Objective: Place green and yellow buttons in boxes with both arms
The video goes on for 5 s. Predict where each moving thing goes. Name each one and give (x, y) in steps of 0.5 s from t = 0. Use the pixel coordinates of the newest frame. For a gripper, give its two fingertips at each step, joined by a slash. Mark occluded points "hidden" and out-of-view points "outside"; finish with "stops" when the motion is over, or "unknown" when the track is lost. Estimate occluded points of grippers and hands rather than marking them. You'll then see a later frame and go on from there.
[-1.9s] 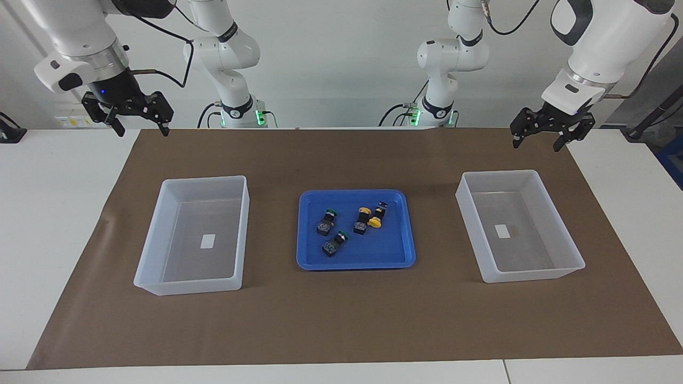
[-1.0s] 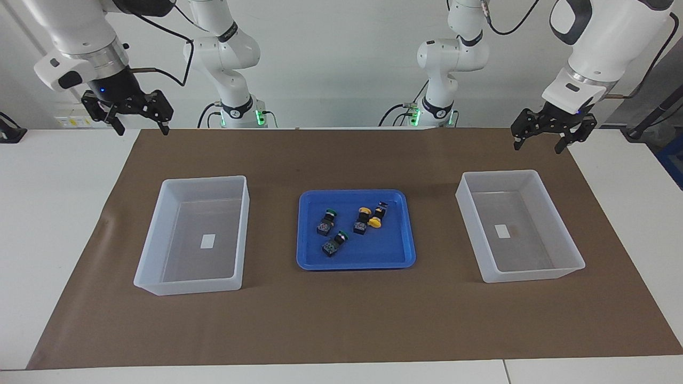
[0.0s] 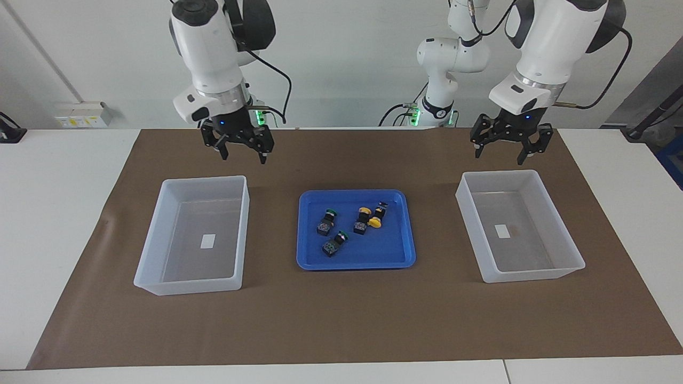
green push button: (326, 223) (326, 223) (326, 223) (326, 223) (323, 223) (319, 211) (269, 215) (198, 232) (193, 247) (195, 253) (195, 254)
yellow push button: (378, 215) (378, 215) (378, 215) (378, 215) (378, 215) (378, 215) (378, 215) (378, 215) (381, 211) (436, 214) (497, 222)
robot's left gripper: (483, 155)/(522, 160) (436, 168)/(472, 175) (400, 183)/(431, 192) (392, 191)/(421, 200) (382, 199)/(410, 209) (379, 200)/(406, 210) (374, 202)/(401, 212) (370, 205)/(391, 214) (376, 210)/(385, 214) (427, 204)/(438, 207) (490, 216)/(502, 216)
robot's right gripper: (223, 157)/(258, 160) (297, 193)/(327, 198) (307, 210)/(335, 215) (311, 217)/(338, 221) (319, 222)/(332, 224) (321, 212)/(334, 214) (269, 209)/(280, 210) (192, 227)/(204, 226) (190, 245)/(201, 245) (180, 246)/(206, 246) (198, 232)/(231, 235)

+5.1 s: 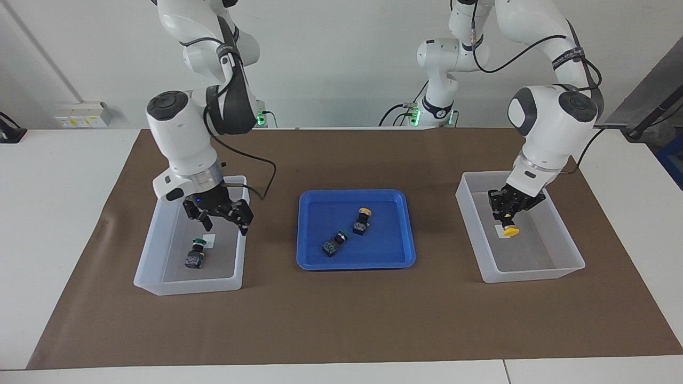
green push button: (334, 244) (334, 244) (334, 244) (334, 244) (334, 242) (255, 223) (198, 218) (205, 223) (212, 227) (218, 229) (217, 231)
yellow push button: (508, 224) (515, 236) (513, 244) stops
yellow push button: (362, 221) (362, 221) (362, 221) (362, 221) (362, 221) (362, 221) (362, 221) (362, 221) (370, 220) (406, 215) (468, 221)
robot's left gripper: (497, 217)/(508, 217) (508, 232)/(518, 231) (503, 241)/(517, 239) (503, 230)/(533, 228) (463, 207)/(497, 211) (399, 197)/(432, 204) (357, 207)/(387, 214) (353, 220)/(381, 227) (357, 224)/(370, 228) (401, 214)/(417, 215) (463, 224)/(480, 222)
robot's right gripper: (210, 229)/(242, 233) (285, 229)/(314, 236) (317, 241)/(345, 249) (325, 243)/(343, 248) (329, 242)/(340, 245) (253, 221)/(267, 223) (192, 218)/(206, 215) (201, 222)/(214, 219) (206, 228)/(219, 226) (187, 223)/(219, 218) (132, 178)/(173, 175)

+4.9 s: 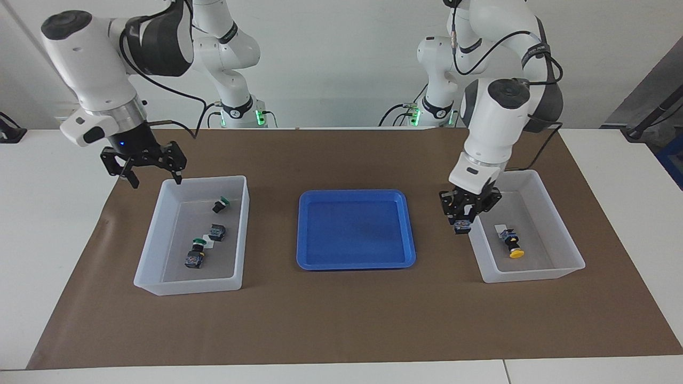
yellow push button: (462, 220) (508, 228) (500, 225) (495, 230) stops
robot's left gripper: (455, 222)/(472, 221) (502, 232)/(517, 230) (493, 228)/(507, 226) (490, 230)/(507, 227) (491, 229)/(520, 225) (500, 188)/(534, 186) (502, 141)/(538, 140) (510, 146)/(545, 145) (517, 152)/(553, 152) (521, 151)/(559, 153) (521, 150)/(560, 152)
robot's right gripper: (137, 184)/(177, 181) (105, 139)/(147, 138) (126, 138)/(165, 138) stops

